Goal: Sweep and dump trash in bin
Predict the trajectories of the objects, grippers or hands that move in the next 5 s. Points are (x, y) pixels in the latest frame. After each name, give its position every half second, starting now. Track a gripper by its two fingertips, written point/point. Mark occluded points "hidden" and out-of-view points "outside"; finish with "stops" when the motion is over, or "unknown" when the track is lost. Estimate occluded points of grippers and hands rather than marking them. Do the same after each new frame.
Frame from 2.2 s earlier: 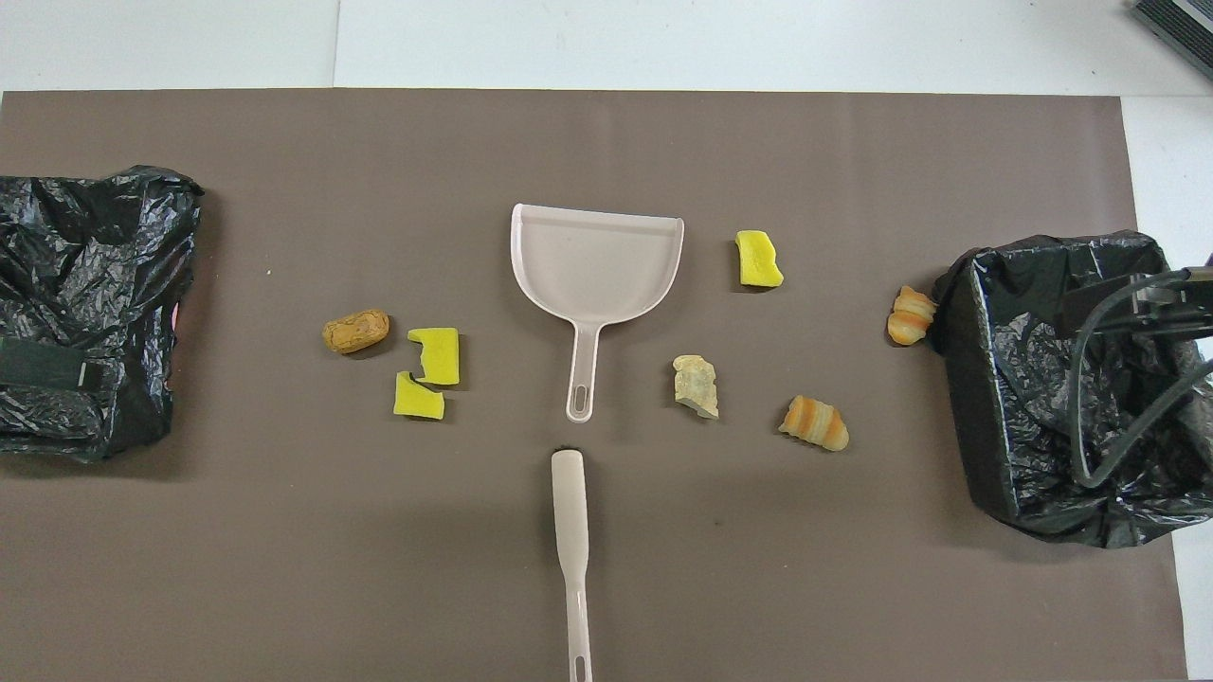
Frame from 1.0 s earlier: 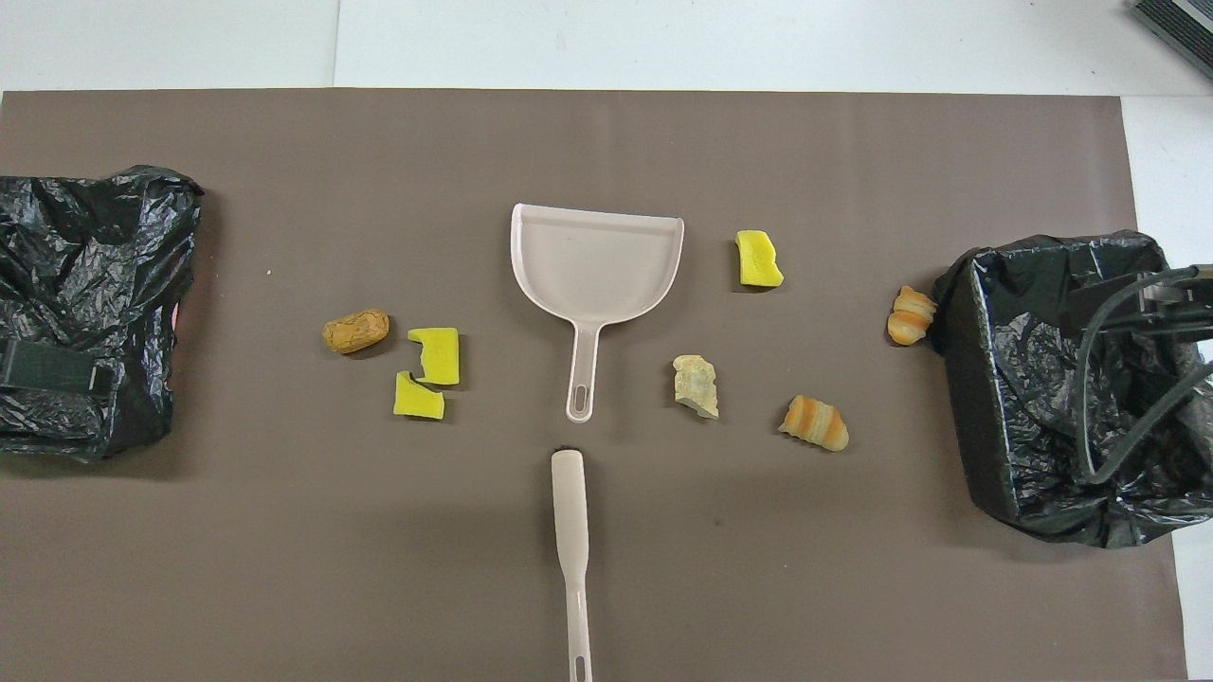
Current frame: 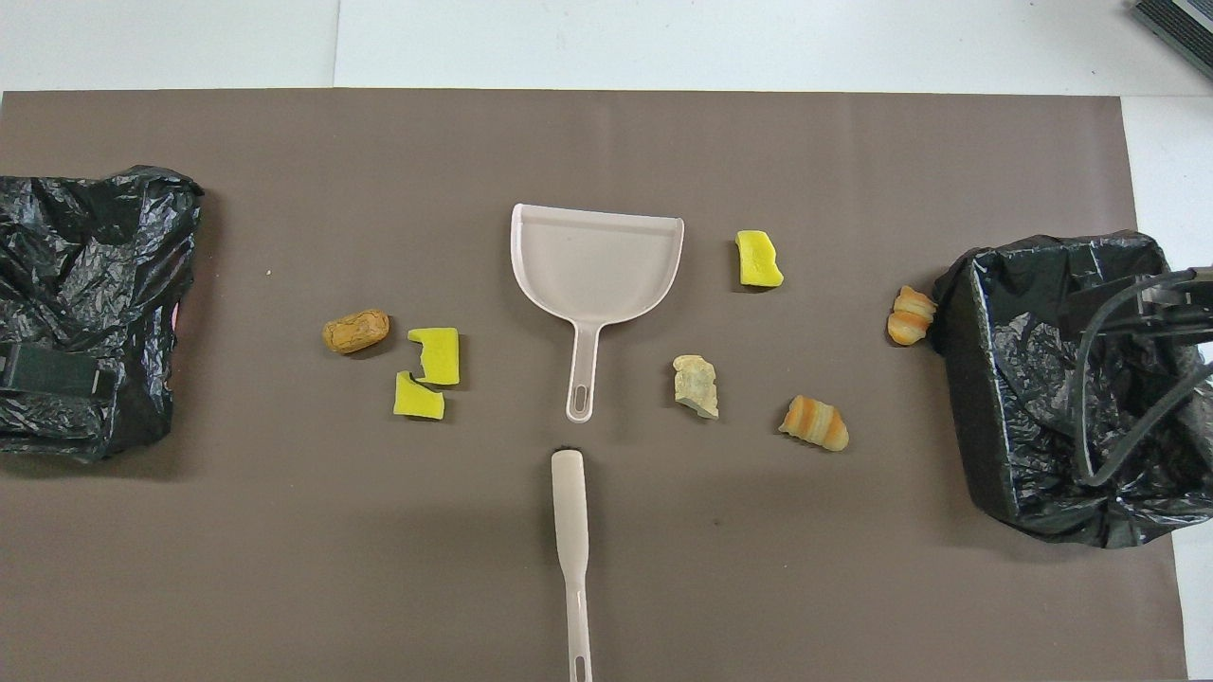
robot's left gripper: (98, 384)/outside (107, 388)/outside (190, 426)/(86, 420) (405, 479)/(311, 477) (497, 526)/(407, 526) (549, 560)/(466, 560) (607, 591)/(531, 593) (623, 631)/(551, 630) (627, 626)/(555, 626) (620, 626)/(550, 626) (585, 617)/(562, 616)
robot's right gripper: (1178, 330)/(1069, 326) (1177, 334)/(1068, 330) (1179, 337)/(1070, 332) (1179, 340)/(1070, 335) (1178, 346)/(1069, 341) (1176, 353)/(1068, 349) stops

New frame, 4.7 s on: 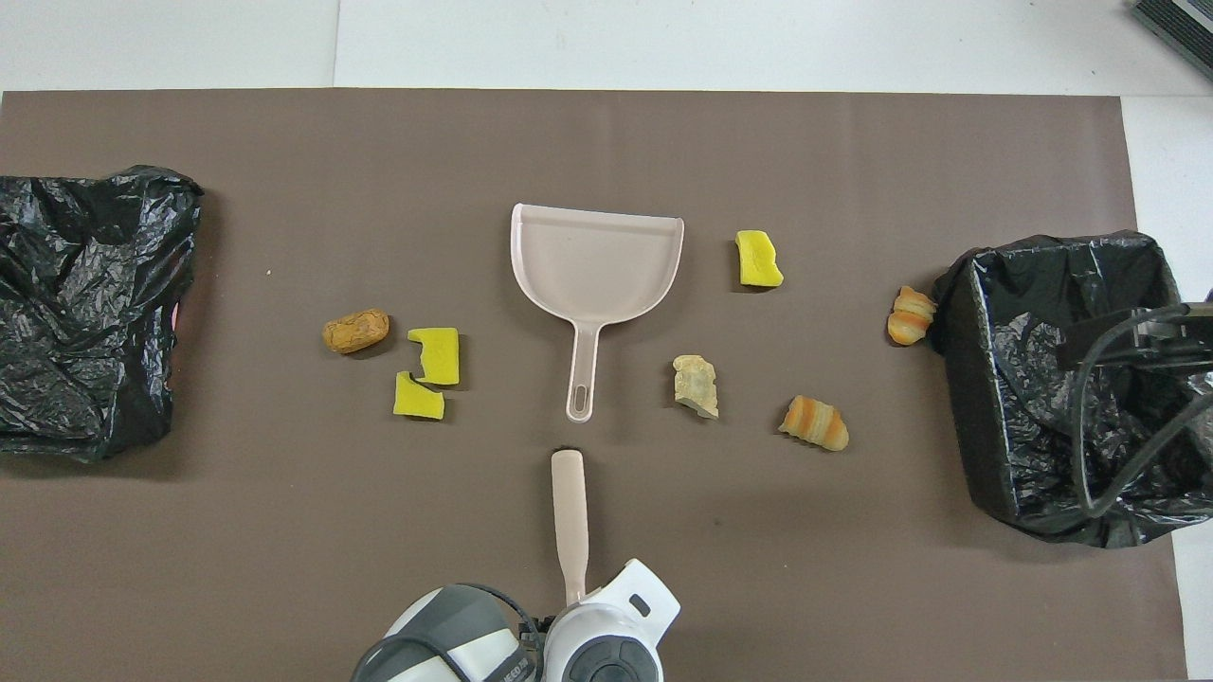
beige dustpan: (595, 277) (595, 277) (595, 277) (595, 277) (595, 277) (595, 277) (595, 277) (594, 271) (592, 258) (594, 292) (597, 327)
beige hand brush: (572, 557) (560, 549) (482, 507) (326, 404) (234, 337) (221, 323) (222, 322) (222, 322) (227, 325) (260, 346) (293, 367)
robot's left gripper: (608, 624)/(555, 624) (573, 607)/(552, 606) (494, 571)/(471, 571) (323, 487)/(298, 488) (212, 404)/(188, 402) (203, 390)/(181, 386) (204, 390)/(182, 387) (204, 390)/(182, 387) (204, 390)/(182, 387) (230, 397)/(209, 396) (290, 416)/(269, 417)
robot's right gripper: (1175, 361)/(1067, 357) (1175, 362)/(1066, 358) (1153, 351)/(1047, 347) (952, 331)/(857, 320) (739, 331)/(660, 311) (641, 350)/(572, 329) (622, 371)/(559, 357) (591, 374)/(567, 371) (610, 358)/(585, 359) (653, 376)/(632, 390) (708, 360)/(696, 382)

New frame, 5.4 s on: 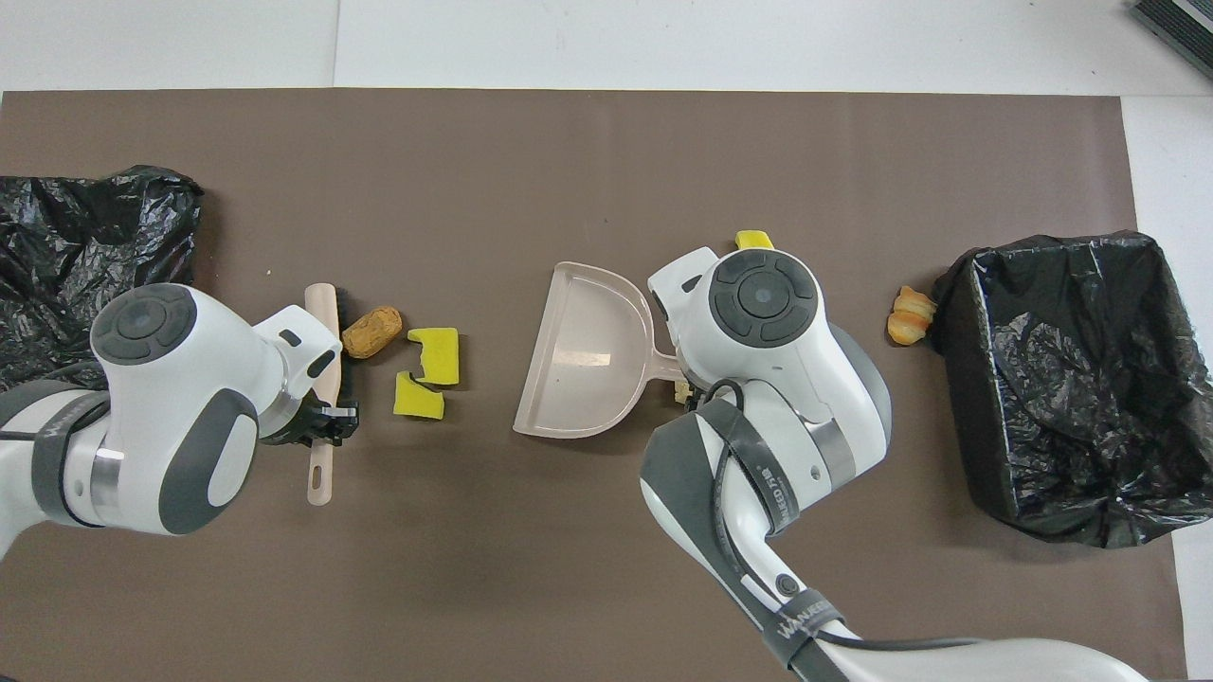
beige dustpan: (599, 356) (592, 360) (571, 365) (557, 368) stops
beige hand brush: (320, 385) (401, 402) (478, 427) (487, 432) (420, 424) (350, 442) (317, 478) (364, 456) (425, 428) (451, 415) (406, 412)
brown bread nugget: (372, 332) (436, 330) (524, 329) (561, 323) stops
yellow sponge piece: (436, 352) (469, 362) (531, 381) (562, 389) stops
yellow-green sponge piece: (417, 398) (449, 409) hidden hidden hidden (386, 429) (365, 441) (393, 428) (469, 380) (527, 346) (529, 349)
robot's left gripper: (335, 435)/(315, 438) (413, 451)/(394, 452) (489, 477)/(469, 477) (530, 496)/(510, 495) (436, 479)/(414, 483) (361, 492)/(341, 499) (336, 528)/(315, 537) (383, 497)/(365, 507) (470, 471)/(453, 482) (493, 455)/(474, 465) (424, 473)/(403, 478)
robot's right gripper: (706, 362)/(700, 386) (698, 368)/(693, 392) (680, 375)/(675, 398) (661, 379)/(656, 402) stops

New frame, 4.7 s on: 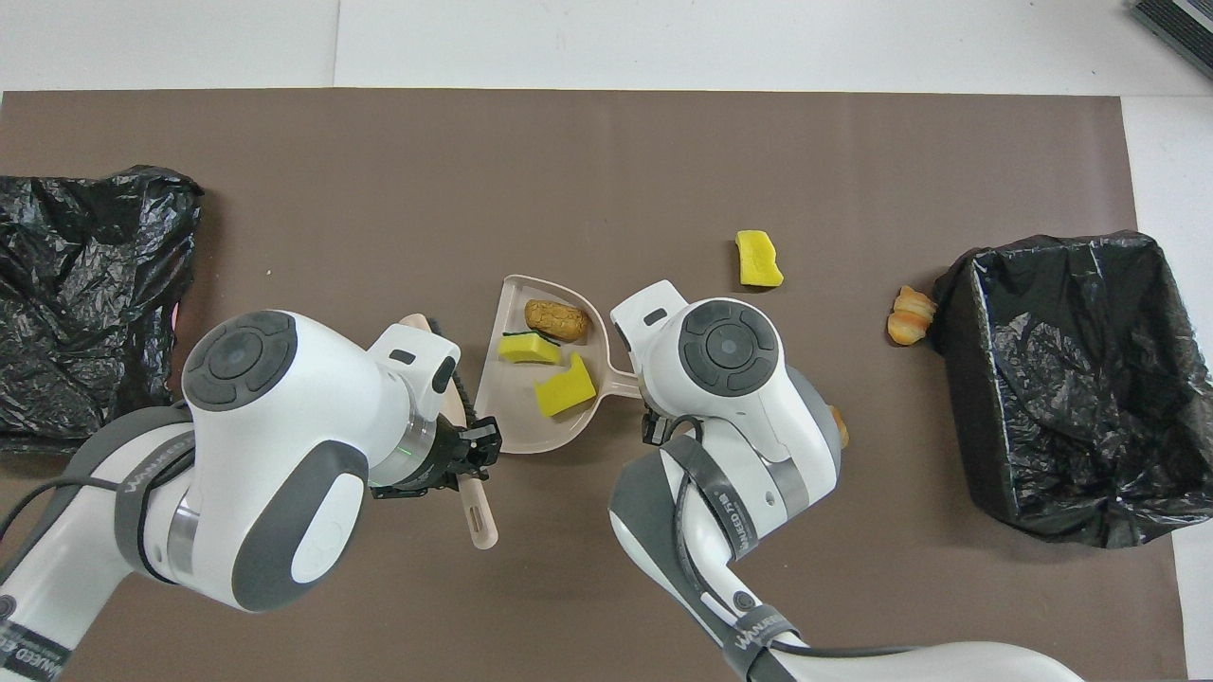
beige dustpan: (555, 369) (555, 369) (598, 361) (711, 304) (875, 277) (1077, 332) (1190, 387) (1211, 407) (1211, 408) (1211, 400) (1211, 386)
beige hand brush: (447, 417) (385, 410) (362, 424) (435, 449) (553, 488) (594, 510) stops
brown bread nugget: (555, 318) (555, 318) (589, 305) (698, 247) (855, 220) (1046, 271) (1148, 324) (1145, 343) (1111, 332) (1087, 321) (1084, 327)
yellow sponge piece: (565, 386) (567, 386) (613, 376) (726, 323) (887, 297) (1086, 349) (1190, 401) (1199, 420) (1198, 419) (1180, 413) (1138, 396)
yellow-green sponge piece: (529, 349) (529, 349) (566, 340) (675, 283) (832, 258) (1031, 312) (1142, 368) (1125, 382) (1058, 371) stops
robot's left gripper: (479, 469)/(459, 478) (394, 474)/(371, 477) (362, 493)/(337, 494) (443, 512)/(419, 513) (571, 547)/(549, 549) (612, 566)/(592, 568) (610, 570)/(591, 572) (619, 563)/(569, 569) (553, 489)/(480, 512) (433, 422)/(357, 444) (321, 409)/(245, 416)
robot's right gripper: (660, 379)/(655, 402) (663, 373)/(658, 397) (719, 351)/(717, 377) (841, 296)/(839, 323) (1019, 265)/(1019, 293) outside outside outside outside outside outside

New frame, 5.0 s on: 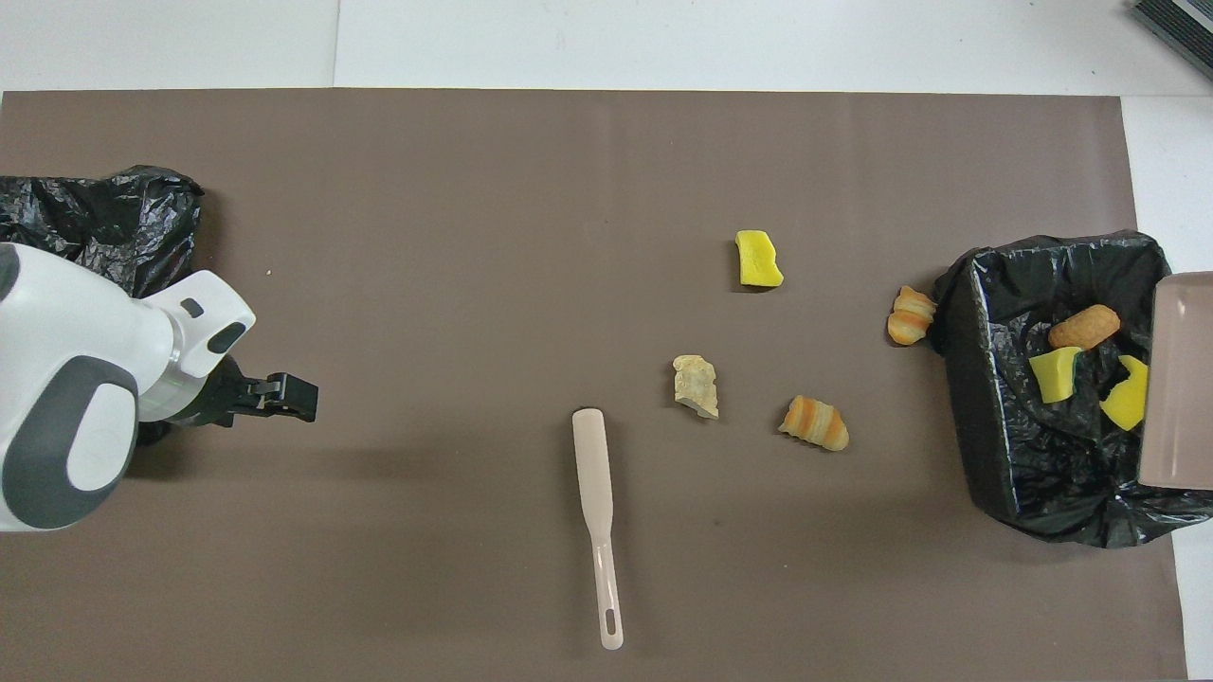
beige dustpan: (1211, 385) (1024, 321) (830, 270) (682, 255) (621, 246) (601, 241) stops
robot's left gripper: (310, 410)/(233, 416) (193, 422)/(100, 424) (119, 386)/(8, 386) (121, 340)/(11, 340) (186, 269)/(87, 277) (277, 240)/(183, 251) (470, 258)/(386, 271) (601, 306)/(527, 310) (637, 334)/(568, 334) (643, 333)/(579, 333) (608, 331)/(585, 331)
robot's right gripper: outside (1191, 366)/(1173, 394) (917, 352)/(890, 366) (726, 327)/(700, 330) (617, 324)/(589, 323) (762, 262)/(683, 270) (965, 231)/(878, 247) (1125, 261)/(1022, 269) (1133, 332)/(1029, 340) (1115, 337)/(1013, 345) (1113, 337)/(1012, 345)

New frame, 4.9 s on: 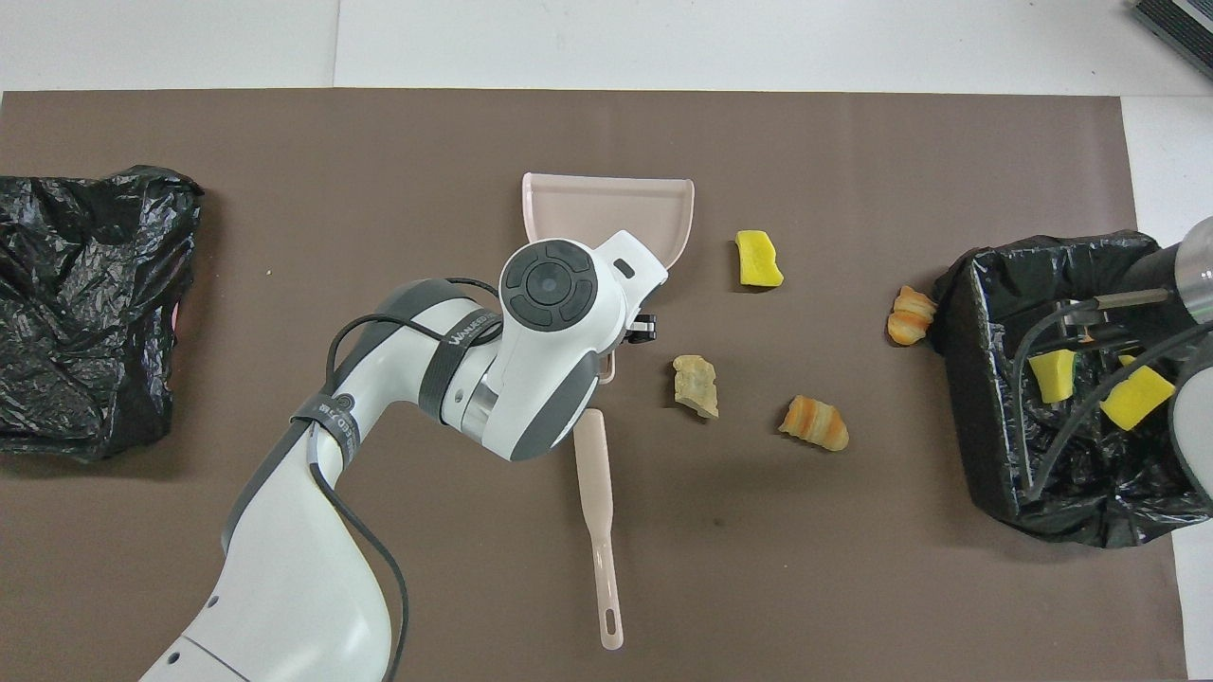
beige dustpan: (608, 239) (545, 224) (444, 234) (333, 300) (303, 352) (307, 371) (307, 371) (309, 373) (322, 375) (333, 377) (419, 375)
beige hand brush: (597, 517) (597, 517) (597, 517) (597, 517) (597, 517) (597, 517) (599, 518) (616, 522) (681, 483) (819, 398) (934, 362)
robot's left gripper: (615, 334)/(592, 333) (536, 323)/(512, 317) (379, 321)/(354, 308) (235, 377)/(216, 357) (185, 427)/(172, 406) (190, 445)/(177, 423) (190, 444)/(177, 423) (190, 444)/(177, 423) (181, 426)/(175, 400) (189, 421)/(184, 395) (303, 419)/(297, 394)
robot's right gripper: (1113, 337)/(1012, 345) (1079, 348)/(980, 359) (894, 422)/(806, 436) (720, 507)/(639, 509) (644, 556)/(570, 556) (646, 560)/(578, 560) (639, 561)/(588, 562) (629, 564)/(610, 565) (687, 536)/(666, 535) (829, 442)/(808, 439) (951, 402)/(929, 402)

